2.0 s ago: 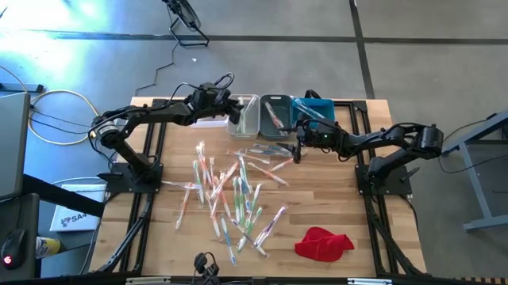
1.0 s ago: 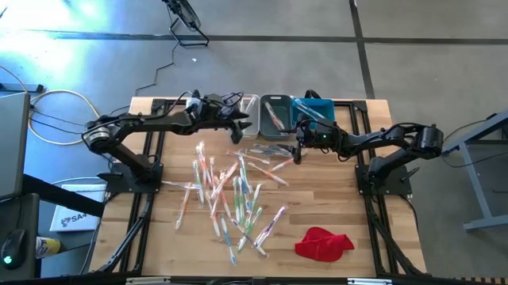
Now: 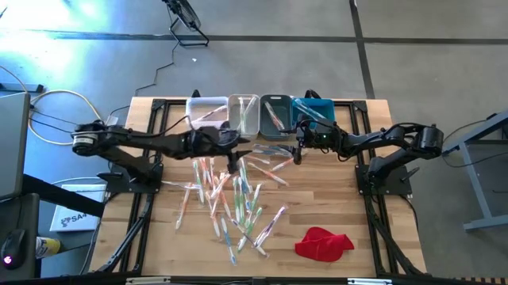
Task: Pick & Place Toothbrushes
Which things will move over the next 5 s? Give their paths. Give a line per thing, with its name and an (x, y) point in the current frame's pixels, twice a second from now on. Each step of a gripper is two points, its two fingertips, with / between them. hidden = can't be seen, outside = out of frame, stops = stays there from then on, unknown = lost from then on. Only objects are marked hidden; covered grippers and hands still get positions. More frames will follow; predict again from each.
robot's left gripper: (250, 141)/(252, 150) (227, 149)/(228, 157) (221, 153)/(222, 161) (220, 173)/(219, 178) (215, 179)/(216, 185) (207, 185)/(208, 192) (195, 190)/(197, 198) (192, 185)/(195, 193) (191, 184)/(194, 192) (194, 183)/(196, 191) (195, 183)/(198, 190)

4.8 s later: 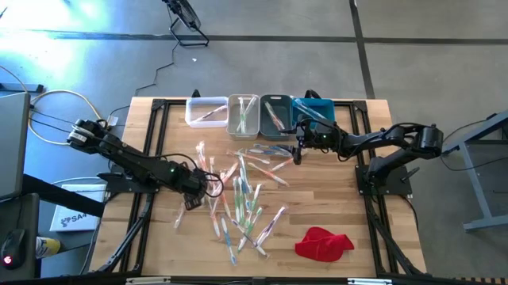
wrapped white and purple toothbrush: hidden hidden hidden hidden hidden hidden (181, 184) hidden hidden hidden (198, 100)
robot's left gripper: (194, 185)/(196, 192) (195, 183)/(198, 191) (194, 176)/(197, 184) (194, 180)/(197, 188) (194, 182)/(196, 188) (202, 184)/(203, 185) (201, 170)/(202, 172) (210, 161)/(211, 163) (213, 139)/(213, 141) (218, 113)/(219, 114) (214, 92)/(215, 93)

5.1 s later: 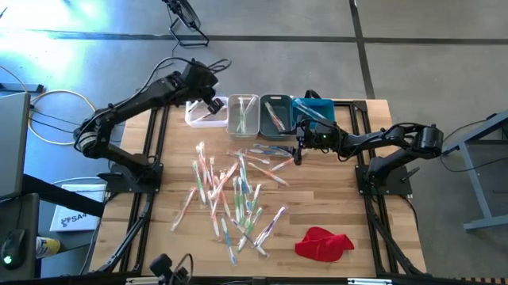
wrapped white and purple toothbrush: (198, 100) (198, 96) (197, 92) (199, 97) (202, 104) (204, 108) stops
robot's left gripper: (213, 90)/(214, 90) (206, 82)/(207, 83) (206, 83)/(207, 83) (209, 87)/(210, 88) (215, 94)/(216, 95) (216, 100)/(217, 101) (217, 104)/(218, 104) (216, 102)/(219, 104) (214, 102)/(219, 106) (213, 95)/(218, 99) (208, 91)/(214, 96)

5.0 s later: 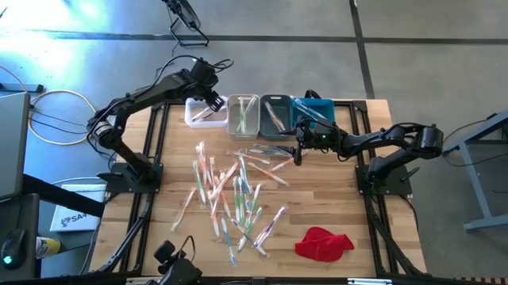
robot's left gripper: (208, 91)/(214, 96) (209, 91)/(214, 96) (220, 95)/(224, 100) (235, 116)/(238, 123) (228, 142)/(230, 150) (222, 148)/(223, 156) (213, 147)/(214, 155) (204, 145)/(205, 153) stops
robot's right gripper: (277, 146)/(279, 134) (277, 146)/(279, 134) (277, 146)/(279, 134) (278, 147)/(280, 135) (278, 147)/(280, 135) (277, 151)/(278, 140) (274, 157)/(276, 145) (272, 159)/(275, 146) (261, 163)/(263, 148) (265, 192)/(263, 177) (277, 209)/(274, 197)

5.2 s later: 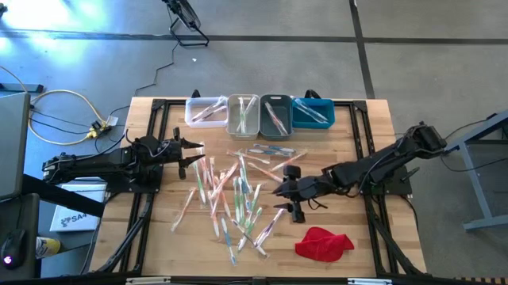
wrapped purple toothbrush: (270, 226) (270, 226) (270, 226) (270, 226) (270, 226) (270, 226) (268, 225) (269, 214) (269, 200) (269, 186) (274, 166)
robot's right gripper: (275, 206)/(273, 194) (267, 208)/(265, 196) (272, 218)/(269, 207) (275, 218)/(272, 207) (278, 219)/(276, 208) (280, 221)/(278, 210) (281, 218)/(280, 212) (283, 215)/(283, 214) (284, 210)/(284, 210) (283, 187)/(283, 187) (289, 169)/(289, 169)

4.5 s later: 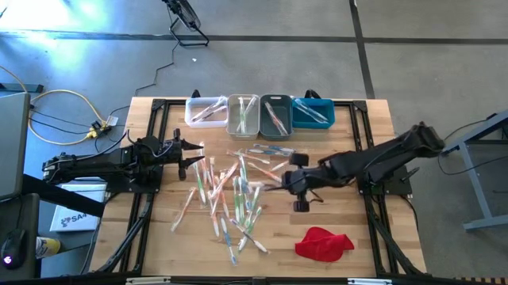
wrapped purple toothbrush: (269, 186) (274, 166) (267, 161) (259, 162) (261, 159) (260, 155) stops
robot's left gripper: (203, 148)/(205, 156) (203, 148)/(205, 156) (203, 148)/(205, 156) (204, 148)/(205, 156) (204, 148)/(205, 155) (206, 150)/(208, 157) (216, 150)/(216, 158) (226, 150)/(226, 159) (239, 148)/(239, 156) (253, 145)/(254, 153) (255, 146)/(256, 154)
robot's right gripper: (283, 187)/(283, 187) (289, 169)/(289, 169) (279, 164)/(279, 164) (268, 167)/(268, 167) (270, 165)/(270, 164) (263, 161)/(263, 161) (264, 159)/(264, 159) (261, 156)/(261, 156) stops

